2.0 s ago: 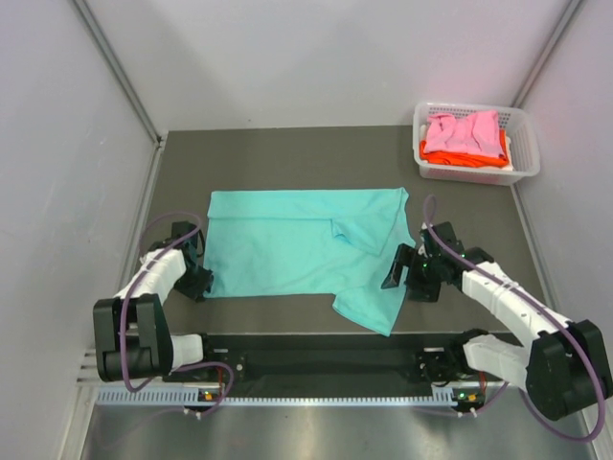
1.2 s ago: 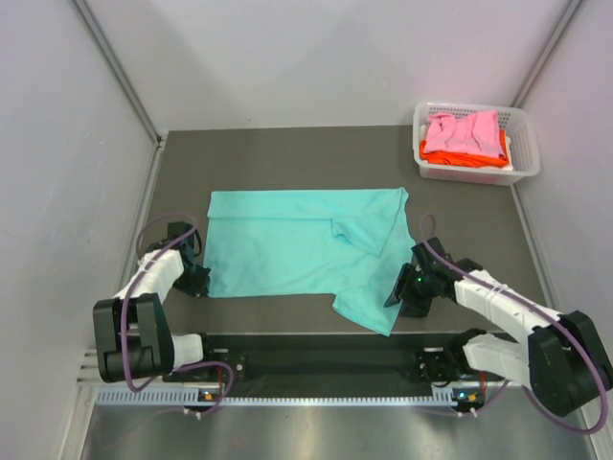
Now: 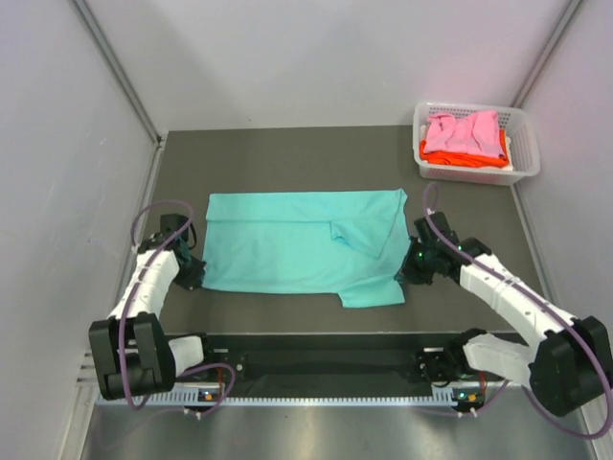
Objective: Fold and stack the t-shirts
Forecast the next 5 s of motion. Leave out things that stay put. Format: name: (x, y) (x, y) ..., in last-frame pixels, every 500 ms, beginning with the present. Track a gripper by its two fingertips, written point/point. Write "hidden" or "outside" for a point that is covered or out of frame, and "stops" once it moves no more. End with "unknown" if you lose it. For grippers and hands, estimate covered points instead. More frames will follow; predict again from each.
turquoise t-shirt: (307, 244) (306, 228) (305, 224) stops
robot's left gripper: (199, 285)/(199, 285) (203, 241)/(203, 241) (205, 221)/(205, 221) (207, 220)/(207, 220) (196, 219)/(203, 213) (239, 219)/(240, 218) (245, 233)/(246, 233) (242, 231)/(242, 231) (240, 233)/(242, 232) (238, 235)/(249, 229) (206, 262)/(219, 249)
robot's right gripper: (398, 277)/(398, 277) (395, 229)/(395, 229) (388, 216)/(389, 216) (389, 217)/(389, 217) (396, 213)/(403, 215) (330, 223)/(333, 222) (320, 238)/(320, 238) (319, 221)/(320, 220) (325, 226)/(328, 225) (363, 232)/(384, 237) (393, 259)/(408, 273)

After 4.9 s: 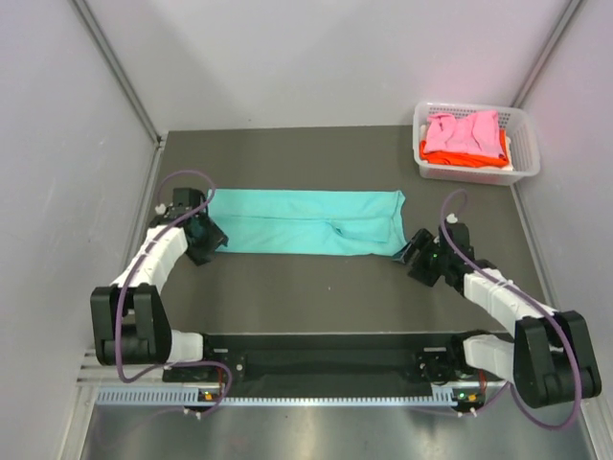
turquoise t-shirt: (305, 222) (305, 222) (305, 222) (305, 222) (293, 221) (309, 219) (316, 229) (325, 232) (331, 236) stops
robot's left gripper: (210, 259)/(224, 246) (200, 262)/(212, 248) (199, 258)/(208, 245) (205, 246)/(205, 246) (209, 268)/(209, 268) (259, 292)/(259, 292) (316, 315)/(316, 315) (357, 307)/(358, 307) (345, 281)/(357, 280) (325, 260)/(332, 258) (331, 263)/(337, 260)
robot's right gripper: (392, 258)/(408, 272) (389, 255)/(403, 270) (388, 250)/(398, 263) (389, 252)/(391, 255) (382, 216)/(383, 216) (371, 171)/(371, 171) (355, 158)/(355, 158) (355, 152)/(359, 154) (371, 152)/(381, 156) (353, 253)/(358, 255) (352, 306)/(354, 307)

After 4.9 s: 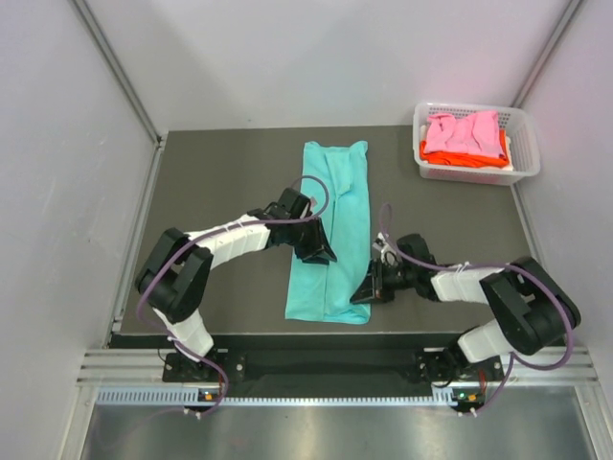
robot's left gripper: (330, 262)/(336, 260) (335, 263)/(341, 260) (341, 273)/(346, 271) (340, 284)/(345, 282) (342, 284)/(346, 282) (342, 285)/(347, 283) (345, 286)/(351, 284) (338, 252)/(347, 251) (284, 285)/(295, 283) (280, 303)/(289, 299) (284, 309)/(292, 306)
robot's right gripper: (350, 300)/(352, 300) (356, 297)/(358, 298) (366, 181)/(368, 182) (352, 161)/(352, 161) (359, 158)/(359, 158) (355, 143)/(356, 143) (356, 145)/(357, 145) (360, 136)/(369, 142) (357, 275)/(372, 276) (365, 313)/(375, 316) (366, 313)/(372, 315)

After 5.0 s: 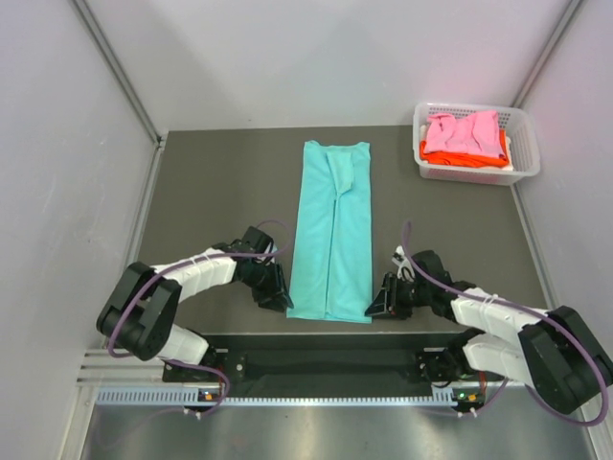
turquoise t-shirt: (332, 236) (332, 236) (333, 231) (334, 219) (335, 207) (335, 199) stops
robot's left gripper: (284, 309)/(292, 306) (288, 314)/(292, 312) (295, 295)/(295, 295) (313, 213)/(313, 213) (303, 195)/(303, 195) (307, 193)/(307, 193) (288, 193)/(297, 188) (311, 228)/(312, 227) (302, 232)/(305, 230) (324, 202)/(327, 200) (311, 194)/(314, 192)
robot's right gripper: (366, 313)/(372, 315) (367, 316)/(370, 317) (367, 301)/(368, 301) (365, 228)/(365, 228) (367, 199)/(367, 199) (367, 200)/(367, 200) (379, 187)/(391, 190) (356, 240)/(357, 241) (371, 242)/(372, 242) (351, 205)/(352, 206) (360, 189)/(362, 190)

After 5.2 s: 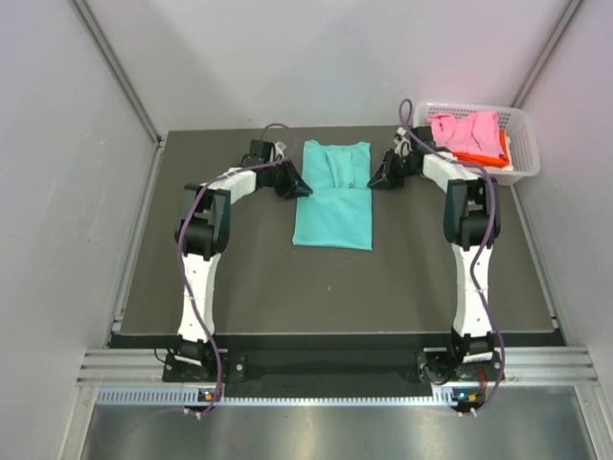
turquoise t-shirt: (335, 197) (335, 197) (335, 197) (335, 197) (335, 197) (335, 197) (335, 199) (330, 221) (326, 239) (325, 239) (319, 228)
robot's left gripper: (307, 193)/(311, 191) (284, 203)/(292, 197) (291, 250)/(298, 236) (292, 250)/(294, 237) (293, 248)/(295, 237) (298, 245)/(299, 238) (298, 244)/(298, 244) (295, 271)/(295, 271) (286, 304)/(286, 304) (289, 256)/(289, 256) (279, 205)/(279, 205)
robot's right gripper: (367, 186)/(369, 187) (383, 197)/(397, 200) (370, 258)/(382, 269) (370, 247)/(375, 262) (368, 244)/(372, 255) (366, 242)/(368, 251) (367, 246)/(367, 247) (372, 265)/(372, 265) (370, 307)/(370, 307) (374, 265)/(374, 265) (355, 200)/(355, 201)

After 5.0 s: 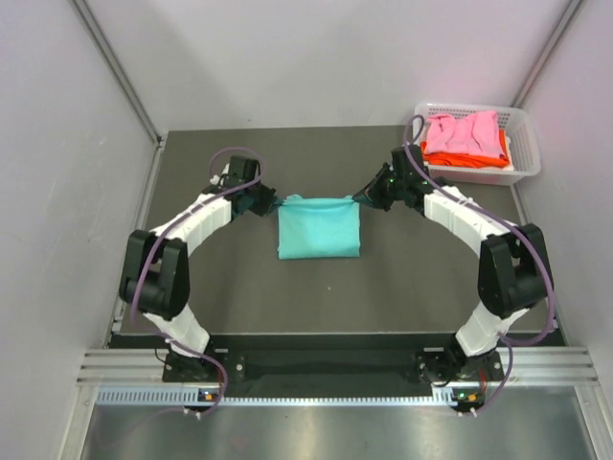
robot's left gripper: (281, 202)/(281, 202) (292, 190)/(292, 190) (290, 188)/(290, 188) (282, 179)/(291, 169) (303, 188)/(307, 183) (307, 193)/(310, 188) (297, 186)/(302, 181) (309, 224)/(313, 220) (291, 228)/(296, 224) (300, 214)/(303, 209) (298, 183)/(301, 178)
robot's right gripper: (355, 198)/(355, 199) (358, 194)/(358, 194) (353, 192)/(353, 192) (359, 174)/(369, 182) (325, 197)/(328, 199) (338, 198)/(339, 199) (356, 180)/(358, 182) (320, 233)/(321, 233) (356, 236)/(357, 237) (331, 209)/(332, 210) (344, 183)/(345, 184)

